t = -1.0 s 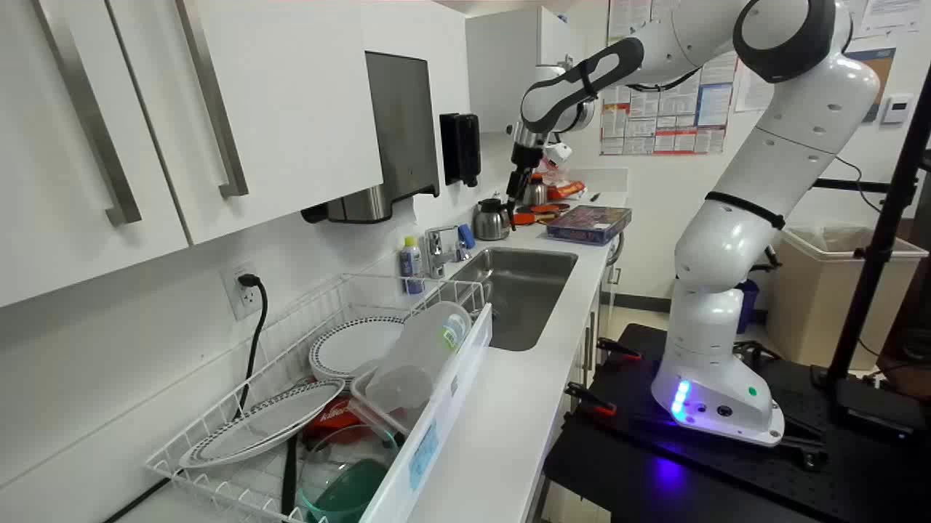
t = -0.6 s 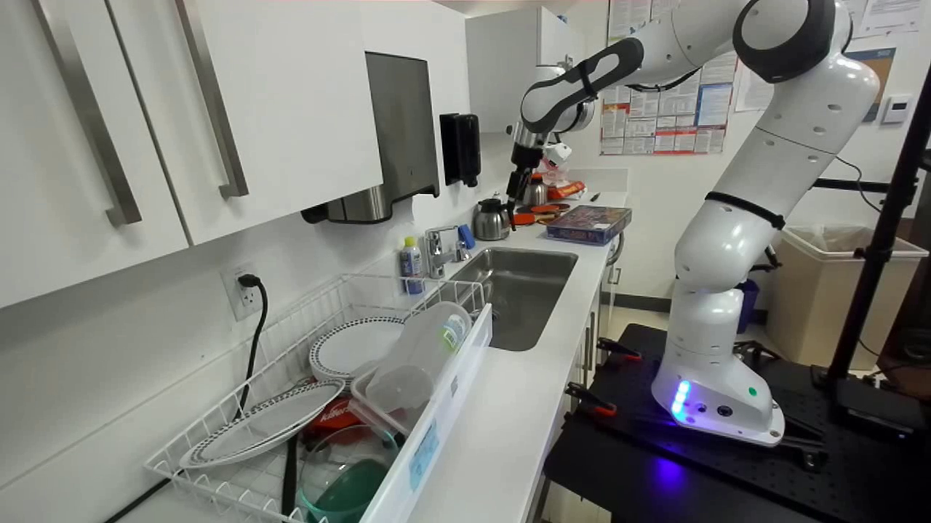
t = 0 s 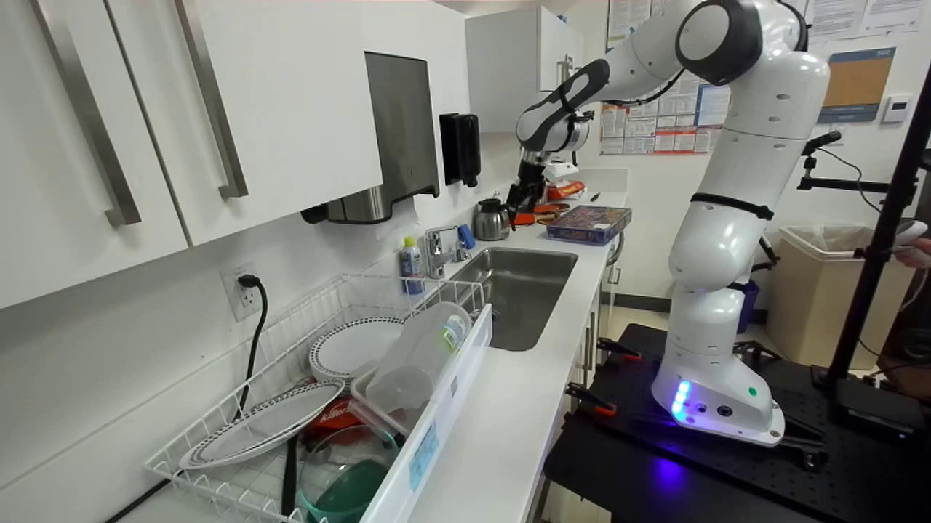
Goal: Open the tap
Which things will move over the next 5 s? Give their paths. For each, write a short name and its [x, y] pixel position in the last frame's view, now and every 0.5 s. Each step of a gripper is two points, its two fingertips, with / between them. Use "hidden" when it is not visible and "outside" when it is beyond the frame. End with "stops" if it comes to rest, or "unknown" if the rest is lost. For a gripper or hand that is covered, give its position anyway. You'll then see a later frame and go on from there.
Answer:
gripper: [529, 212]/[513, 218] [524, 228]/[504, 226] [523, 227]/[503, 226] [519, 230]/[498, 224] [505, 230]/[489, 216] [502, 233]/[485, 217] [471, 230]/[461, 208] [465, 229]/[453, 208] [466, 232]/[452, 213] [462, 230]/[449, 211] [456, 231]/[449, 222]

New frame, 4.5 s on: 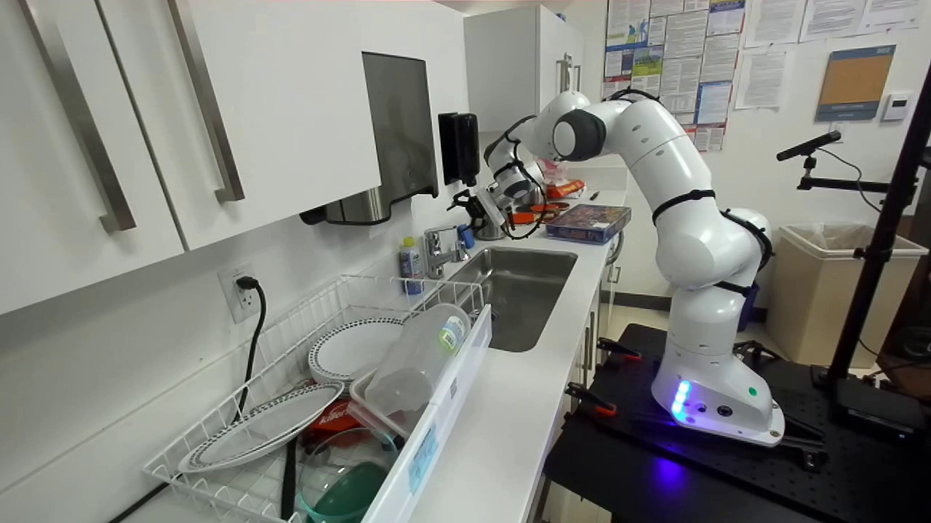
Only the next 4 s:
gripper: [462, 230]/[449, 211] [455, 231]/[450, 222] [451, 226]/[449, 223] [448, 223]/[446, 221] [446, 221]/[445, 219] [445, 220]/[444, 218] [445, 220]/[443, 218] [459, 202]/[449, 193] [478, 192]/[459, 176]

